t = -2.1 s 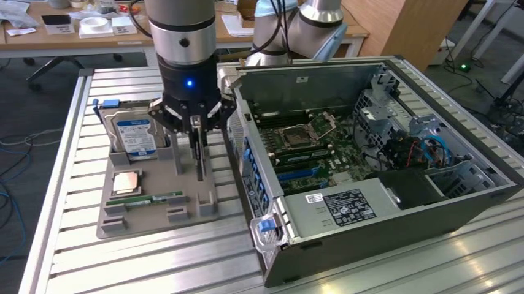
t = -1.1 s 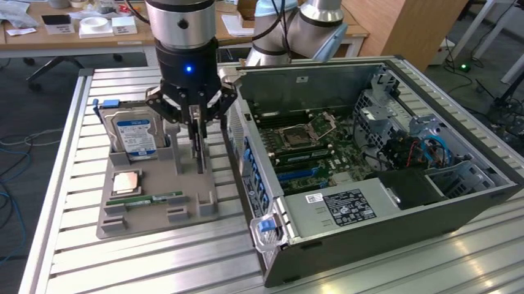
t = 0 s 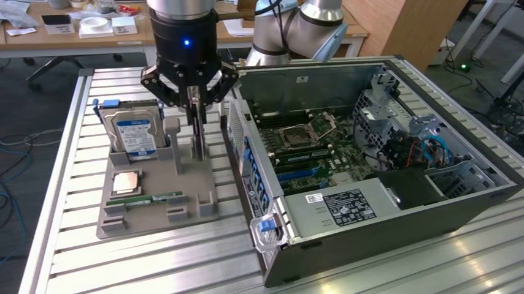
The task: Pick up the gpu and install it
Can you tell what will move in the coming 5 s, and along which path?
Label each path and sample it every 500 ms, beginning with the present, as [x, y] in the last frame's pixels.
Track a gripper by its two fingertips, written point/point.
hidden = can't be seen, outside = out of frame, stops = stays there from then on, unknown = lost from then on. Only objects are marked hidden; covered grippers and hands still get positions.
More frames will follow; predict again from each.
graphics card: [197, 127] [197, 120] [196, 114] [196, 109] [196, 106] [196, 104] [196, 102] [196, 100] [196, 100] [197, 99] [201, 98]
black two-finger gripper: [191, 124]/[204, 123] [190, 117]/[203, 116] [190, 111]/[203, 110] [189, 106]/[203, 105] [189, 103]/[203, 102] [189, 101]/[203, 100] [188, 99]/[202, 98] [188, 98]/[202, 97] [188, 97]/[202, 96] [190, 97]/[204, 96] [194, 96]/[208, 95]

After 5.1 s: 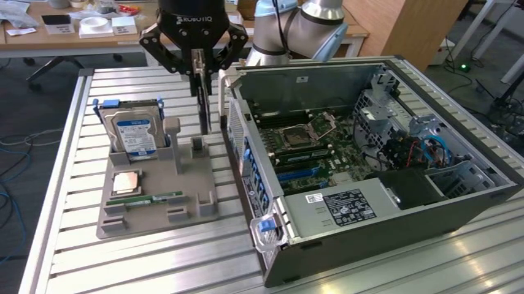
graphics card: [202, 97] [211, 96] [220, 94] [229, 92] [238, 91] [249, 90] [260, 89] [272, 88] [284, 87] [296, 85] [306, 85]
black two-finger gripper: [195, 96]/[209, 95] [204, 94]/[217, 94] [212, 93]/[226, 92] [221, 92]/[235, 91] [230, 91]/[243, 90] [241, 90]/[254, 89] [251, 89]/[264, 88] [263, 88]/[276, 87] [275, 86]/[288, 85] [287, 85]/[299, 84] [298, 84]/[310, 83]

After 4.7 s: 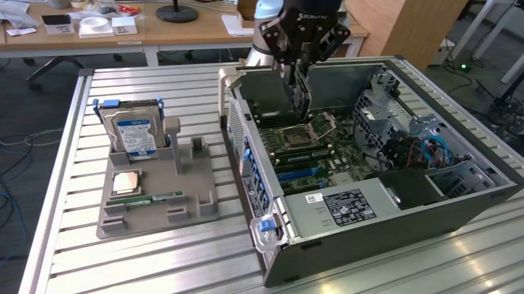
graphics card: [300, 85] [310, 84] [321, 83] [332, 82] [339, 81] [347, 80] [353, 79] [358, 78] [363, 77] [368, 76] [372, 75]
black two-finger gripper: [292, 84]/[304, 83] [302, 84]/[314, 83] [313, 83]/[325, 82] [325, 82]/[337, 81] [333, 81]/[344, 80] [341, 80]/[352, 79] [348, 79]/[359, 78] [354, 78]/[364, 78] [359, 78]/[369, 77] [364, 77]/[375, 76] [368, 77]/[378, 76]

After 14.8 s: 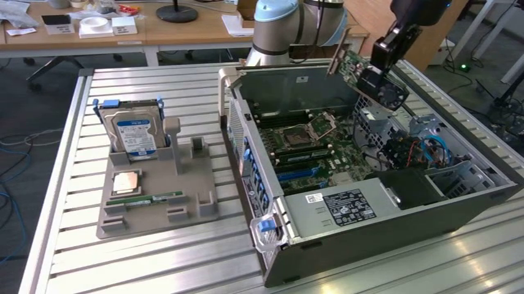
graphics card: [372, 79] [371, 80] [369, 80] [368, 81] [368, 81] [367, 81] [366, 82] [365, 82] stops

